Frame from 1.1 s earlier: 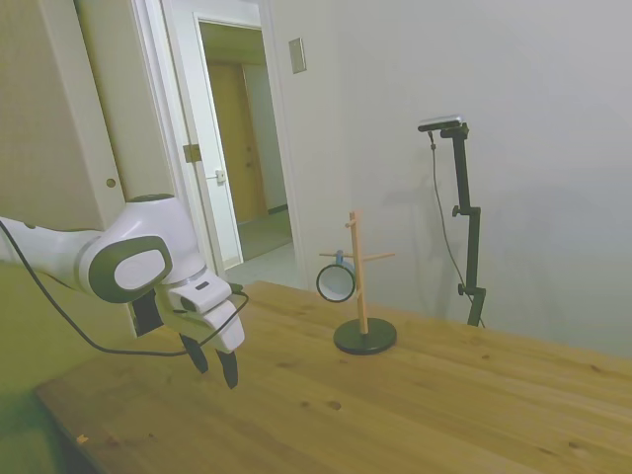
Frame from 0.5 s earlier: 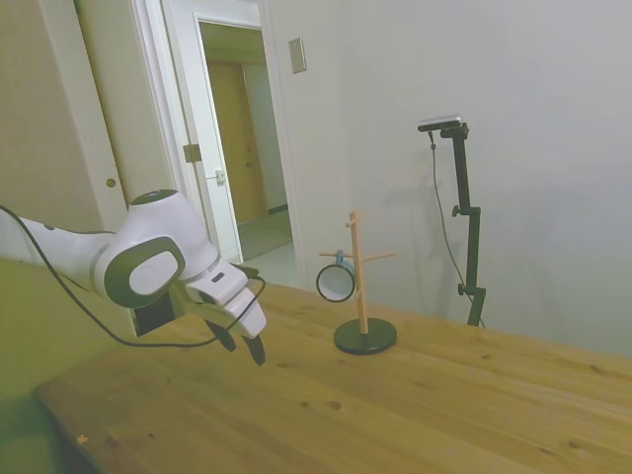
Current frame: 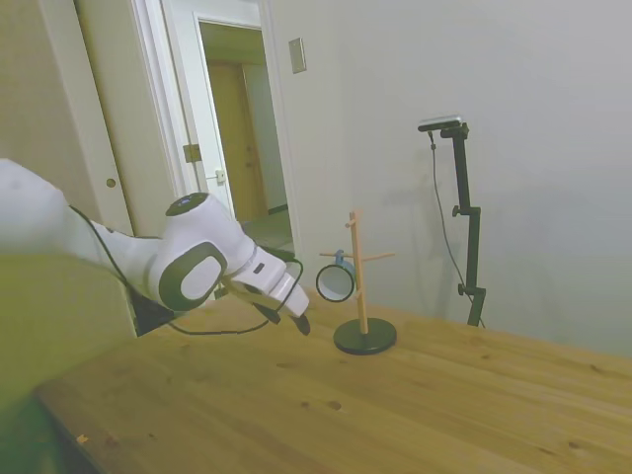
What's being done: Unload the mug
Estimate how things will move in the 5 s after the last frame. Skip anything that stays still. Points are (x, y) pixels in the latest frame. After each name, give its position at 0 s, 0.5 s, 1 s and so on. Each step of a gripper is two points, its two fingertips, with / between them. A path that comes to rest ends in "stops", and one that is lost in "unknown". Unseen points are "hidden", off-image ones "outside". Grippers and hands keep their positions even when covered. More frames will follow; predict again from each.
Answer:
blue enamel mug: (337, 279) (337, 279) (338, 279) (337, 279) (336, 278) (335, 277) (332, 275) (328, 274) (324, 272) (316, 266) (309, 266)
gripper: (304, 333)/(277, 322) (328, 308)/(301, 301) (331, 290)/(305, 285) (332, 282)/(307, 278) (337, 281)/(312, 278) (331, 281)/(313, 278) (327, 279)/(319, 278) (322, 277)/(321, 277) (313, 272)/(313, 272) (304, 264)/(304, 264) (299, 267)/(299, 267)

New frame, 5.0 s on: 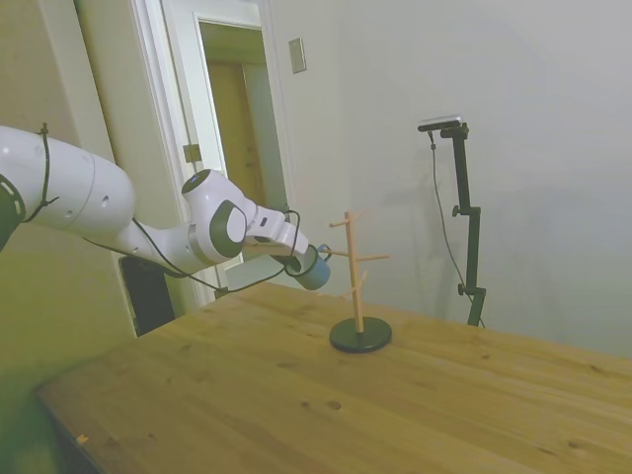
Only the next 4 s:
blue enamel mug: (308, 267) (283, 272) (264, 309) (258, 348) (268, 374) (274, 379) stops
gripper: (298, 267)/(297, 267) (276, 272)/(276, 272) (244, 299)/(244, 299) (246, 345)/(246, 345) (255, 369)/(255, 369) (264, 374)/(264, 374) (264, 375)/(262, 375) (269, 377)/(256, 371) (266, 361)/(243, 351)

